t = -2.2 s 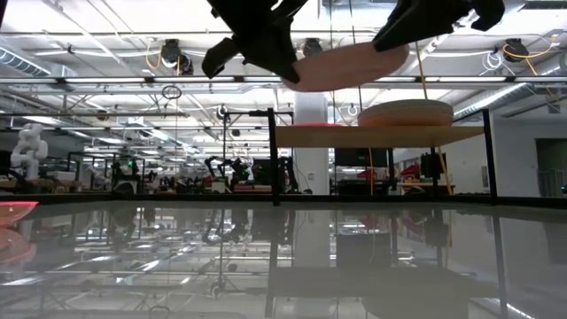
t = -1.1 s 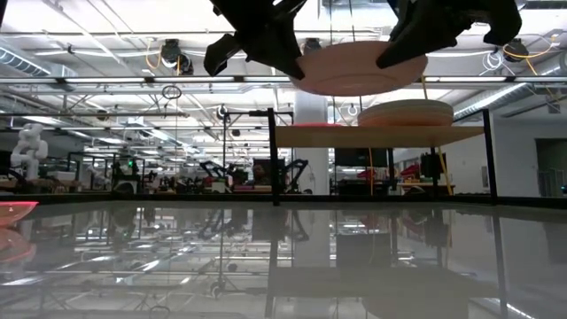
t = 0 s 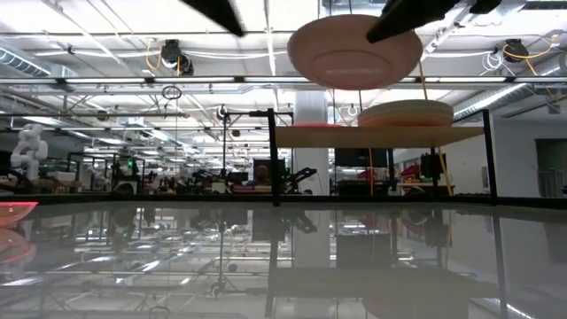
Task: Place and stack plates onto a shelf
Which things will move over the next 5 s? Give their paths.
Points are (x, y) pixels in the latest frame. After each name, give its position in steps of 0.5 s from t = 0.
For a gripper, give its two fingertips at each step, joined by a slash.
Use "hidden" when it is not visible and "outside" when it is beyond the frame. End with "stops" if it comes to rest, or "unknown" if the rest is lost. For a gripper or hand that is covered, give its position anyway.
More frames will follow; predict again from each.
opaque pink plate: (354, 52) (371, 57) (387, 63) (402, 80) (405, 97) (405, 100) (406, 98) (406, 107) stops
robot's left gripper: (247, 35)/(241, 36) (184, 43)/(185, 38) (190, 69)/(193, 66) (197, 80)/(197, 73) (198, 78)/(199, 68) (198, 78)/(198, 68) (198, 78)/(198, 68) (198, 78)/(198, 68) (191, 84)/(180, 66) (131, 115)/(96, 90) (45, 204)/outside
robot's right gripper: (370, 38)/(370, 38) (369, 23)/(369, 23) (385, 45)/(385, 45) (394, 76)/(394, 76) (398, 98)/(398, 98) (397, 100)/(397, 99) (398, 92)/(398, 91) (399, 76)/(399, 75) (396, 55)/(395, 58) (403, 75)/(397, 78) (410, 80)/(404, 84)

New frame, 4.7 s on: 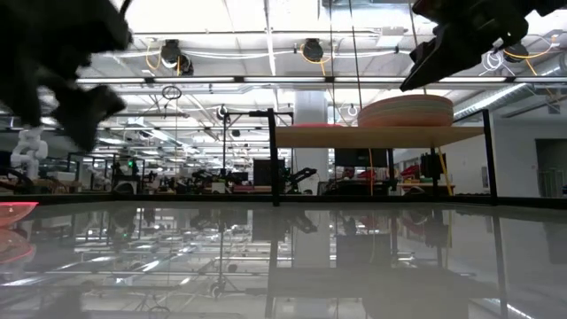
translucent orange plate: (9, 213) (9, 213) (9, 213) (9, 214) (11, 213) (41, 187) (193, 101) (294, 46) (315, 32) (322, 58) (317, 61)
robot's left gripper: (92, 148)/(39, 124) (26, 214)/outside (3, 215)/outside outside outside (54, 179)/(53, 179) (220, 81)/(220, 80) (275, 43)/(275, 43) (286, 31)/(286, 31) (295, 54)/(295, 54) (286, 59)/(286, 58)

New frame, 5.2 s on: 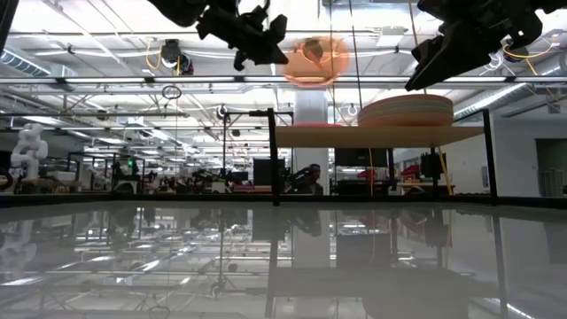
translucent orange plate: (315, 61) (315, 85) (315, 106) (315, 116) (315, 126) stops
robot's left gripper: (288, 60)/(288, 60) (289, 81)/(289, 81) (290, 96)/(291, 95) (289, 97)/(292, 95) (296, 95)/(299, 92) (269, 40)/(270, 37) (202, 46)/(202, 46) (172, 66)/(172, 66) (163, 87)/(163, 87) (152, 94)/(152, 94) (143, 92)/(143, 92)
robot's right gripper: (414, 83)/(407, 86) (414, 82)/(407, 86) (413, 81)/(406, 84) (413, 81)/(406, 84) (410, 78)/(404, 83) (415, 58)/(414, 58) (421, 53)/(420, 53) (439, 72)/(439, 72) (448, 86)/(448, 86) (454, 96)/(454, 96) (458, 99)/(458, 99)

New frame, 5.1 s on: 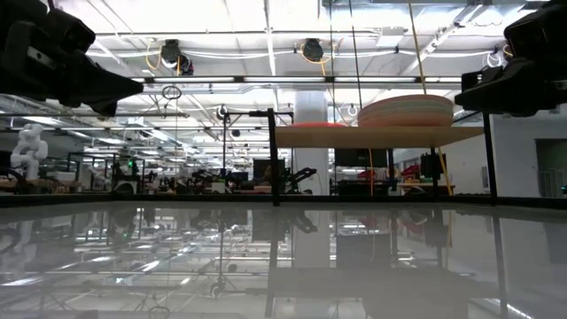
robot's left gripper: (141, 88)/(141, 88) (138, 72)/(138, 72) (136, 64)/(136, 64) (136, 63)/(136, 63) (138, 66)/(138, 66) (137, 72)/(137, 72) (139, 86)/(139, 86) (142, 75)/(142, 75) (143, 96)/(143, 96) stops
robot's right gripper: (459, 97)/(459, 97) (465, 74)/(465, 74) (465, 73)/(465, 73) (458, 83)/(458, 83) (450, 85)/(450, 85) stops

